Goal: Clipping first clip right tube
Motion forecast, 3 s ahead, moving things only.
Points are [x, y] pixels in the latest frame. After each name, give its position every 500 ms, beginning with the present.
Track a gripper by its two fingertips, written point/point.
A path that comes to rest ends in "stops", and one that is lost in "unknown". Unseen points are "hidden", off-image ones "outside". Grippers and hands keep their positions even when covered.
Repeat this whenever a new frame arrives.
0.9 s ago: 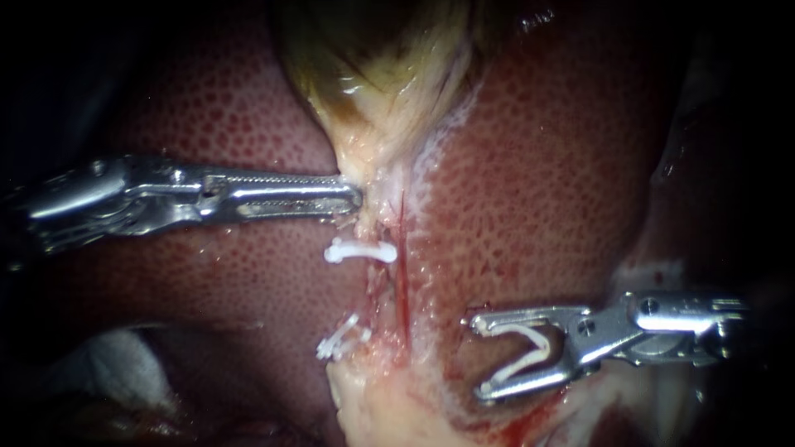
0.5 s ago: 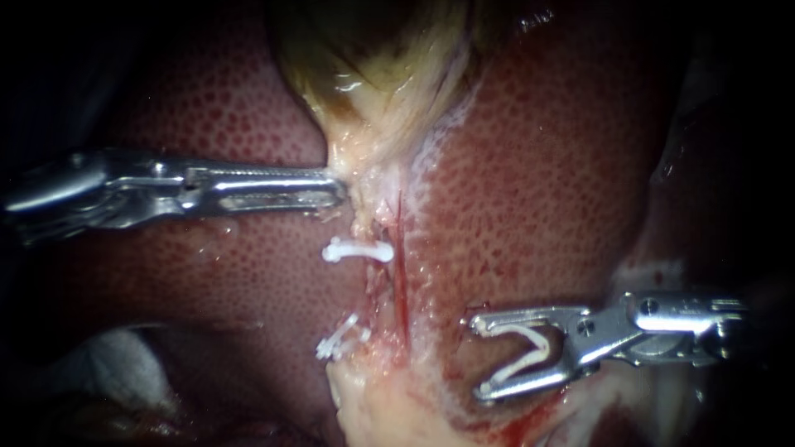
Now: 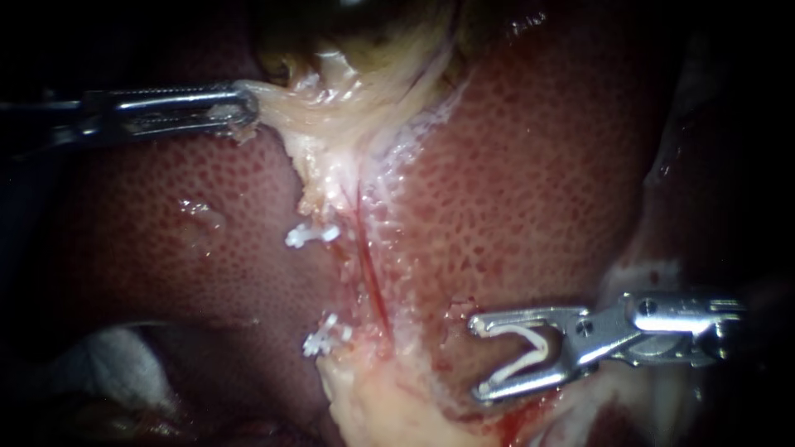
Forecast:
white surgical clip: [517, 353] [499, 346] [446, 300] [394, 292] [378, 318] [377, 323] [376, 327]
right gripper: [471, 324]/[477, 394] [455, 317]/[461, 386] [411, 273]/[405, 335] [371, 263]/[353, 323] [348, 292]/[339, 351] [345, 307]/[339, 347] [342, 323]/[339, 343]

